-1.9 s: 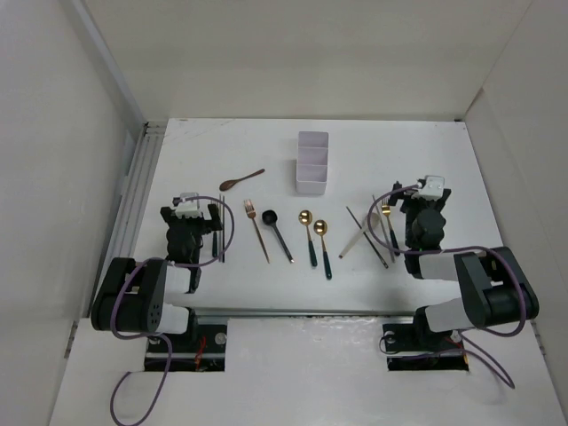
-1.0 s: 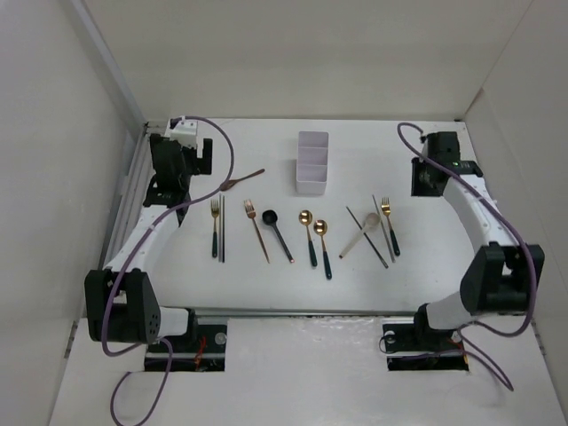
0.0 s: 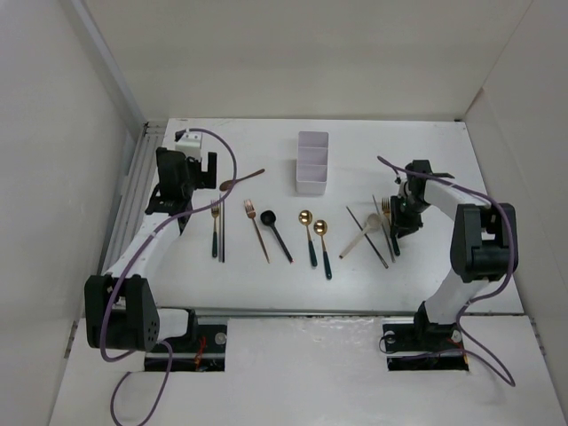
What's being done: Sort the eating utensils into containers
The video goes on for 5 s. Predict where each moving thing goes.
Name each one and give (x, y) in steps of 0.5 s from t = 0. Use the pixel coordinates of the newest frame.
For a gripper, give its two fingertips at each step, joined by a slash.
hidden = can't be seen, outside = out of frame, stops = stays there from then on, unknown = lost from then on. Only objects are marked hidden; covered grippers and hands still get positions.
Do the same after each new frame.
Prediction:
gold fork with dark green handle: (390, 226) (391, 226) (394, 226) (381, 149) (324, 131) (308, 132) (304, 139) (300, 161) stops
robot's left gripper: (175, 165)/(210, 169) (174, 167)/(209, 170) (172, 165)/(207, 168) (172, 165)/(206, 168) (171, 168)/(206, 170) (172, 175)/(207, 177) (172, 175)/(206, 177) (172, 177)/(206, 179) (172, 177)/(207, 179) (175, 178)/(209, 180) (177, 178)/(211, 181)
robot's right gripper: (391, 236)/(397, 237) (391, 236)/(396, 236) (394, 236)/(396, 236) (386, 160)/(390, 160) (315, 135)/(317, 135) (304, 143)/(307, 142) (307, 151)/(310, 151) (303, 157)/(317, 154) (321, 137)/(352, 134) (356, 222)/(373, 224) (358, 231)/(372, 233)

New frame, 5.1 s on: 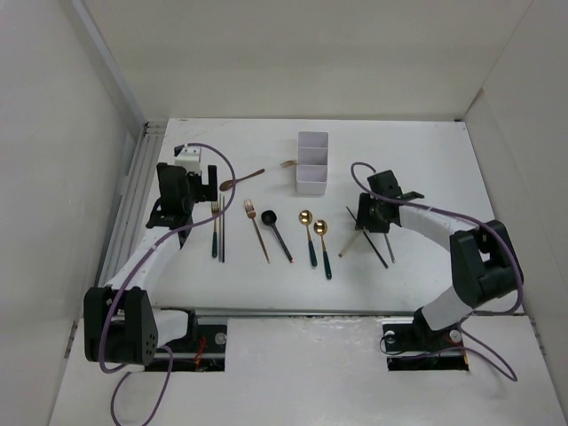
beige spoon: (359, 233) (364, 232) (360, 215) (335, 121) (318, 115) (308, 109) (307, 121) (305, 139) stops
robot's left gripper: (177, 179)/(211, 181) (177, 180)/(211, 183) (177, 183)/(211, 185) (182, 186)/(215, 186) (186, 200)/(214, 191) (183, 204)/(210, 195) (186, 211)/(212, 203) (202, 216)/(217, 213) (203, 225)/(218, 226) (207, 222)/(217, 223) (210, 232)/(217, 233)
robot's right gripper: (357, 228)/(370, 230) (360, 226)/(363, 227) (359, 209)/(359, 209) (332, 112)/(332, 112) (308, 122)/(308, 122) (303, 102)/(304, 102) (306, 120)/(310, 117) (309, 127)/(323, 118) (322, 116)/(339, 107) (332, 134)/(346, 127) (336, 138)/(351, 131)

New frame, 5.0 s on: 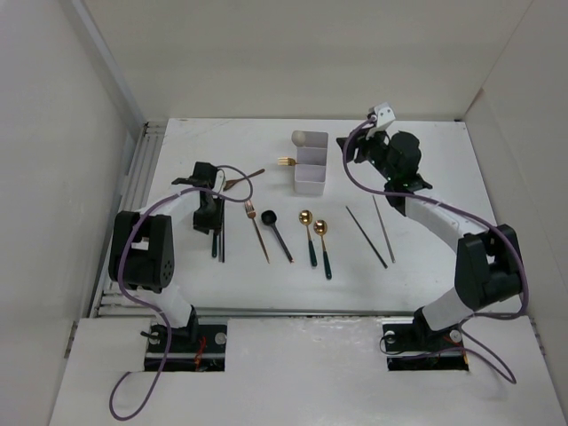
gold fork with dark green handle: (215, 228) (214, 228) (214, 210) (237, 140) (300, 116) (309, 129) (307, 140) (309, 146) stops
robot's left gripper: (210, 232)/(217, 233) (212, 236)/(217, 236) (209, 226)/(212, 226) (240, 132)/(243, 133) (303, 125)/(306, 126) (310, 135)/(313, 136) (304, 142)/(317, 148) (289, 128)/(309, 136) (250, 126)/(277, 131) (216, 160)/(245, 161) (211, 177)/(240, 177)
robot's right gripper: (336, 138)/(351, 131) (340, 136)/(357, 128) (344, 135)/(359, 127) (351, 132)/(367, 125) (360, 122)/(376, 112) (372, 114)/(388, 104) (374, 115)/(393, 104) (375, 142)/(396, 131) (346, 190)/(363, 180) (313, 244)/(324, 237) (316, 247)/(325, 244)

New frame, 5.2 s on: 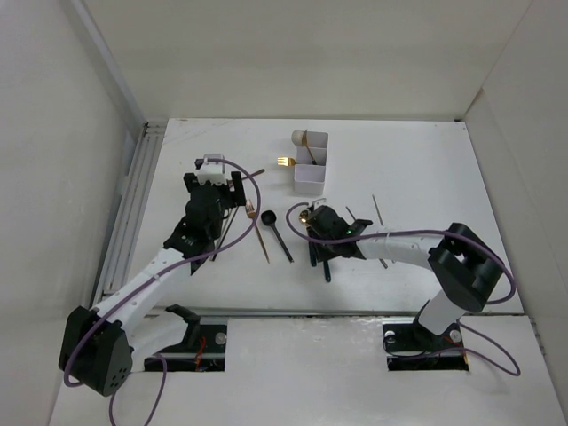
gold spoon with dark green handle: (324, 251) (324, 252) (328, 212) (333, 152) (325, 113) (314, 111) (315, 116) (313, 128) (309, 138) stops
robot's left gripper: (209, 180)/(238, 180) (210, 181)/(238, 180) (211, 182)/(240, 181) (206, 182)/(234, 180) (194, 170)/(221, 166) (197, 164)/(223, 160) (194, 164)/(221, 159) (192, 162)/(218, 157) (201, 166)/(221, 162) (227, 147)/(240, 160) (243, 171)/(251, 185)
robot's right gripper: (317, 254)/(325, 251) (321, 259)/(329, 257) (323, 258)/(326, 257) (328, 184)/(331, 183) (324, 113)/(327, 112) (313, 120)/(315, 119) (317, 127)/(319, 125) (315, 136)/(320, 133) (316, 128)/(330, 120) (329, 112)/(346, 101) (335, 125)/(352, 113)

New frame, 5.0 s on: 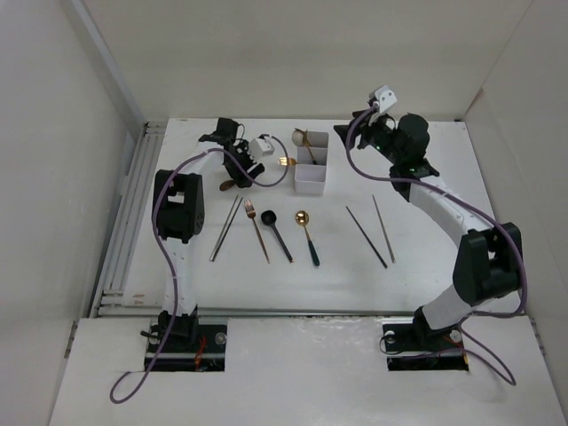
brown wooden spoon: (241, 179) (233, 181) (222, 184) (211, 193) (209, 195) (208, 195) (204, 194) (200, 193) (219, 153) (272, 121) (326, 108)
robot's left gripper: (243, 171)/(251, 185) (245, 175)/(247, 178) (225, 186)/(225, 188) (220, 190)/(217, 202) (212, 167)/(222, 171) (207, 190)/(219, 186) (202, 198)/(215, 193) (198, 192)/(200, 191) (212, 162)/(214, 162) (300, 102)/(302, 103) (328, 110)/(330, 111)
robot's right gripper: (335, 125)/(352, 113) (338, 127)/(355, 114) (340, 130)/(357, 116) (343, 133)/(361, 119) (343, 135)/(361, 121) (343, 135)/(361, 122) (346, 142)/(364, 128) (351, 140)/(371, 126) (354, 138)/(375, 125) (355, 140)/(375, 127) (365, 135)/(385, 121)

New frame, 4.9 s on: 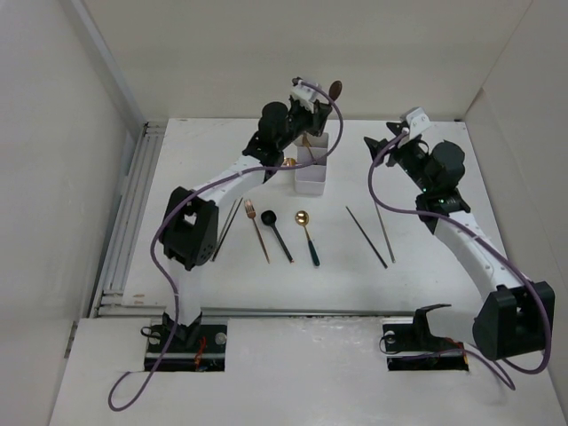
gold fork with dark green handle: (310, 148) (310, 148) (310, 148) hidden (298, 161) stops
brown wooden spoon: (327, 106) (324, 117) (321, 119) hidden hidden (311, 140) stops
gold spoon with dark green handle: (309, 237) (309, 237) (309, 237) (309, 237) (309, 237) (309, 237) (307, 234) (305, 229) (302, 225) (327, 121) (312, 114)
robot's left gripper: (328, 105)/(330, 106) (325, 116)/(326, 118) (319, 117)/(324, 120) (310, 119)/(330, 133) (277, 100)/(305, 116) (195, 150)/(226, 147) (200, 179)/(230, 175) (202, 178)/(231, 175) (201, 178)/(231, 175) (199, 181)/(228, 177) (207, 172)/(235, 169)
robot's right gripper: (365, 136)/(385, 123) (373, 118)/(394, 104) (372, 116)/(393, 101) (371, 112)/(393, 97) (342, 133)/(374, 118) (328, 186)/(356, 172) (304, 237)/(316, 227) (304, 245)/(312, 240) (308, 240)/(308, 239) (327, 133)/(329, 132) (313, 123)/(314, 122)

